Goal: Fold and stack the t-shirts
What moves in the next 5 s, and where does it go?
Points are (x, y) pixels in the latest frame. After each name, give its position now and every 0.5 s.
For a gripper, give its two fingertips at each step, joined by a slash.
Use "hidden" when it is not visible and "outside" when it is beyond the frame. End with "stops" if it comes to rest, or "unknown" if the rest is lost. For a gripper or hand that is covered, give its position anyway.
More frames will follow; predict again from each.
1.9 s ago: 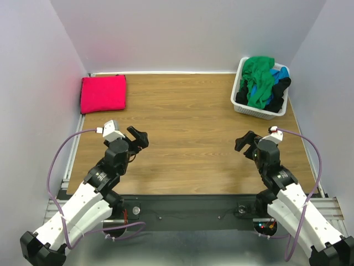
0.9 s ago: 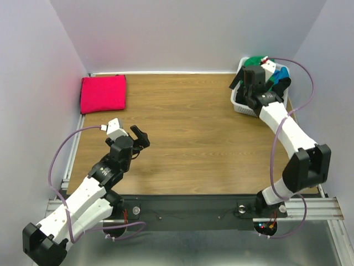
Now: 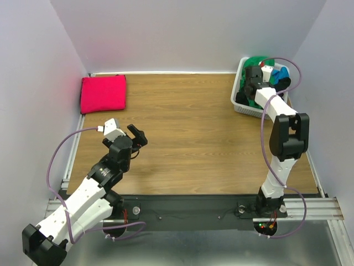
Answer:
green t-shirt: (258, 79) (255, 76) (256, 65) (255, 55) (261, 58) (223, 62) (189, 101) (201, 141) (204, 142) stops
blue t-shirt: (269, 85) (267, 88) (267, 84) (261, 90) (259, 96) (259, 99) stops
left gripper: (129, 126)/(145, 142) (129, 126)/(145, 142) (129, 126)/(145, 142) (129, 126)/(145, 142) (129, 126)/(145, 142) (128, 126)/(144, 142) (126, 123)/(144, 138) (129, 124)/(147, 141) (151, 121)/(160, 135) (159, 122)/(163, 133) (154, 124)/(155, 128)
right gripper: (246, 90)/(251, 93) (253, 78)/(257, 79) (265, 34)/(268, 37) (276, 9)/(278, 13) (275, 1)/(277, 4) (225, 4)/(227, 8) (210, 60)/(211, 63) (241, 136)/(243, 140) (242, 142)/(250, 148) (242, 147)/(252, 156) (240, 151)/(251, 160)

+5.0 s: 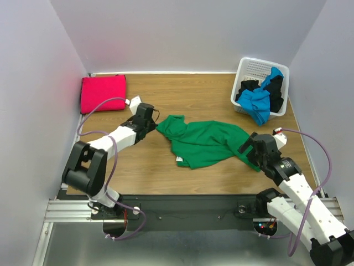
green t-shirt: (206, 142) (206, 142) (206, 142) (204, 143) (184, 145) (179, 145) (179, 144) (173, 125) (159, 126) (161, 170) (164, 161)
left gripper: (154, 124)/(155, 128) (161, 119)/(163, 125) (164, 124)/(165, 127) (153, 126)/(153, 128) (132, 133)/(132, 136) (127, 135)/(128, 137) (126, 132)/(126, 135) (100, 99)/(102, 103) (18, 109)/(22, 111) (53, 96)/(57, 97) (133, 81)/(142, 96)
right gripper: (240, 151)/(251, 160) (240, 152)/(251, 161) (240, 152)/(251, 162) (238, 154)/(249, 163) (235, 154)/(246, 162) (230, 152)/(238, 159) (233, 149)/(235, 152) (263, 104)/(265, 108) (327, 101)/(331, 102) (283, 114)/(286, 116) (235, 147)/(246, 155)

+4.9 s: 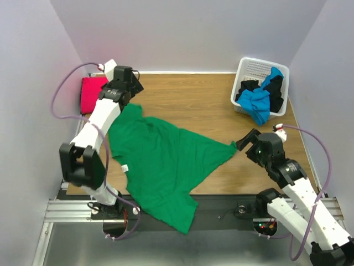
green t-shirt: (164, 161) (165, 159) (165, 158) (170, 141) (173, 131) (174, 129) (174, 129) (174, 129) (174, 129) (174, 128) (173, 120)
left gripper: (133, 75)/(142, 89) (133, 108)/(145, 125) (142, 118)/(152, 134) (164, 99)/(170, 112) (155, 99)/(162, 114) (143, 130)/(136, 148) (142, 158)/(127, 174) (143, 165)/(136, 174) (140, 164)/(137, 169) (136, 158)/(134, 162) (116, 118)/(116, 122)
right gripper: (237, 147)/(248, 156) (227, 149)/(239, 154) (222, 150)/(233, 155) (222, 152)/(234, 158) (222, 154)/(235, 160) (223, 154)/(235, 161) (224, 155)/(236, 161) (225, 155)/(236, 161) (228, 155)/(237, 160) (234, 154)/(237, 157) (242, 121)/(243, 124)

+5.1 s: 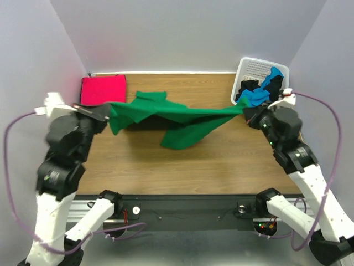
green t-shirt: (173, 117) (161, 129) (173, 124) (170, 86) (169, 62) (180, 116) (183, 128) (180, 121) (167, 112) (164, 131) (164, 86)
left gripper: (110, 104)/(110, 108) (55, 93)/(58, 96) (83, 52)/(86, 56) (86, 27)/(88, 31) (81, 43)/(82, 47) (110, 129)/(110, 132) (115, 152)/(115, 156) (108, 140)/(108, 144) (44, 103)/(47, 105) (29, 61)/(34, 62) (73, 19)/(74, 23)
right gripper: (244, 109)/(246, 112) (278, 89)/(280, 93) (258, 73)/(260, 77) (253, 62)/(254, 66) (254, 74)/(255, 78) (236, 145)/(238, 148) (231, 161)/(234, 164) (233, 141)/(234, 144) (268, 94)/(270, 98) (276, 63)/(278, 66) (234, 41)/(234, 46)

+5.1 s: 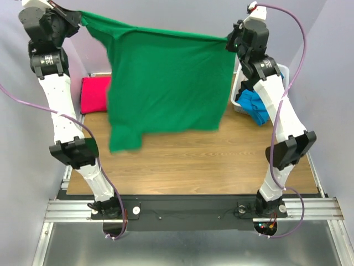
green t-shirt: (164, 79) (155, 48) (169, 83) (179, 110) (179, 118) (179, 119) (179, 119) (179, 120) stops
left gripper: (80, 13)/(80, 18) (82, 32)/(82, 37) (103, 94)/(103, 97) (117, 142)/(116, 145) (121, 153)/(116, 164) (92, 126)/(114, 135) (159, 140)/(141, 155) (165, 156)/(143, 171) (157, 164)/(134, 182) (151, 154)/(128, 175) (149, 158)/(128, 177)
right gripper: (227, 39)/(227, 44) (241, 40)/(241, 45) (237, 94)/(238, 97) (234, 134)/(236, 137) (234, 144)/(238, 147) (233, 139)/(244, 145) (228, 135)/(240, 141) (225, 141)/(237, 146) (226, 146)/(238, 151) stops

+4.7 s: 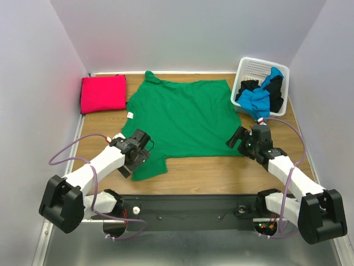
green t-shirt: (179, 122) (179, 122) (179, 122) (179, 122) (179, 122) (180, 124) (181, 126) (183, 121) (184, 115) stops
left gripper: (149, 155)/(126, 176) (150, 161)/(131, 178) (147, 169)/(138, 177) (145, 169)/(140, 175) (145, 167)/(142, 172) (144, 169)/(141, 174) (143, 171)/(141, 175) (147, 143)/(145, 147) (145, 119)/(143, 123) (147, 107)/(145, 112) (153, 103)/(141, 109)
right gripper: (228, 145)/(240, 151) (229, 144)/(241, 150) (231, 144)/(241, 150) (234, 146)/(242, 151) (240, 153)/(242, 155) (240, 157)/(243, 159) (241, 161)/(243, 163) (241, 147)/(243, 149) (238, 132)/(241, 135) (236, 125)/(238, 128) (234, 124)/(237, 127)

